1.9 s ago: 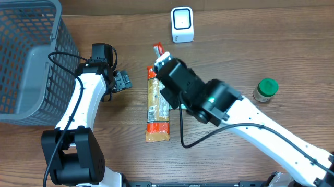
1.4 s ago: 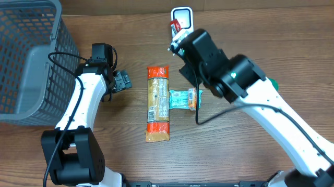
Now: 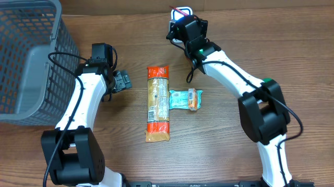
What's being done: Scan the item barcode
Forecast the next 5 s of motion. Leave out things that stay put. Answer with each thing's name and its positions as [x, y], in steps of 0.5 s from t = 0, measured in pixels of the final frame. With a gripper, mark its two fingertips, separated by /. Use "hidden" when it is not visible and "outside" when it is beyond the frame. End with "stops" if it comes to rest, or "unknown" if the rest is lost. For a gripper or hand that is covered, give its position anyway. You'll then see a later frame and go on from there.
red stick sachet: [185, 14] [193, 16] [194, 20] [194, 22] [193, 23] [195, 29] [205, 20] [216, 10] [227, 44] [239, 77] [241, 84]
robot's right gripper: [199, 23]/[199, 23] [203, 21]/[203, 21] [202, 27]/[202, 27] [203, 28]/[203, 28] [202, 28]/[202, 28] [202, 36]/[202, 36] [204, 28]/[204, 28] [222, 24]/[222, 24] [245, 74]/[245, 74] [246, 80]/[247, 80] [238, 83]/[244, 83]

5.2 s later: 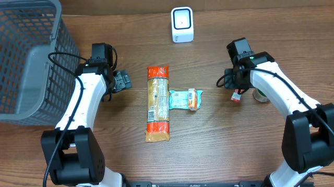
small orange packet: [193, 99] [193, 99] [193, 99] [193, 99] [192, 99] [186, 101] [183, 101] stops
robot's right gripper: [235, 84]/[235, 84] [231, 84]/[231, 84] [239, 92]/[240, 92] [234, 87]/[236, 87] [210, 96]/[211, 96] [189, 106]/[191, 106] [185, 106]/[190, 105] [187, 100]/[193, 99] stops

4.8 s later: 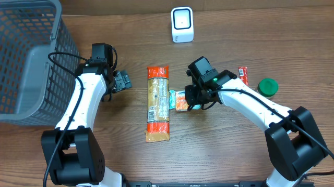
small orange packet: [183, 101] [183, 102] [184, 102] [183, 102] [184, 101] [185, 96] [201, 90] [213, 96] [216, 104] [217, 92] [218, 77]
robot's right gripper: [187, 100]/[192, 99] [185, 101]/[191, 100] [187, 103]/[190, 102] [186, 104]/[192, 103] [188, 104]/[188, 104] [193, 95]/[193, 95] [207, 93]/[207, 93] [221, 100]/[221, 100] [225, 109]/[225, 109] [223, 96]/[222, 96] [225, 79]/[225, 79]

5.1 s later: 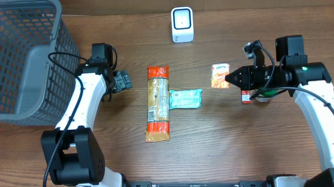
small orange packet: [220, 76] [224, 45] [202, 24] hidden hidden hidden hidden hidden hidden [233, 72] [233, 97]
robot's right gripper: [227, 78]/[227, 78] [230, 48]/[230, 48] [209, 25]/[209, 25] [193, 22]/[193, 22] [191, 10]/[191, 10] [190, 20]/[190, 20] [185, 19]/[185, 19] [208, 22]/[208, 22] [235, 56]/[235, 56] [242, 71]/[242, 71] [236, 96]/[236, 96]

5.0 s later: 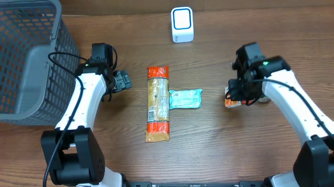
small orange packet: [233, 97] [238, 102] [242, 104] stops
robot's left gripper: [101, 93]/[124, 84] [101, 93]/[124, 84] [101, 93]/[124, 84] [101, 93]/[124, 84] [111, 92]/[132, 82] [159, 89]/[159, 89] [176, 96]/[177, 96] [176, 96]/[176, 96] [176, 96]/[176, 96] [177, 95]/[177, 95] [175, 94]/[175, 94]
robot's right gripper: [236, 96]/[236, 96] [241, 101]/[242, 101] [235, 99]/[243, 99] [209, 99]/[217, 98] [208, 99]/[217, 98] [206, 99]/[218, 98] [205, 102]/[216, 103] [202, 100]/[213, 101] [200, 101]/[210, 103] stops

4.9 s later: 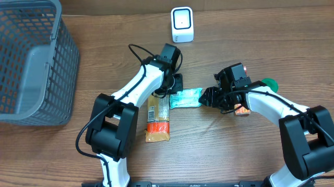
teal wipes pack: [186, 98] [188, 98] [190, 99] [190, 100] [190, 101] [192, 102] [195, 103] [196, 102] [197, 101] [201, 82] [202, 46]
robot's left gripper: [175, 91]/[175, 91] [177, 94]/[177, 94] [178, 94]/[178, 94] [181, 97]/[181, 97] [180, 98]/[180, 98] [173, 84]/[173, 84] [125, 71]/[126, 71] [106, 75]/[111, 74] [95, 80]/[121, 72] stops
robot's right gripper: [200, 102]/[210, 104] [200, 101]/[211, 104] [199, 98]/[210, 102] [196, 100]/[205, 103] [199, 102]/[201, 102] [200, 104]/[201, 104] [206, 99]/[206, 99] [208, 100]/[208, 100] [208, 100]/[208, 100] [212, 85]/[213, 84] [221, 35]/[221, 35]

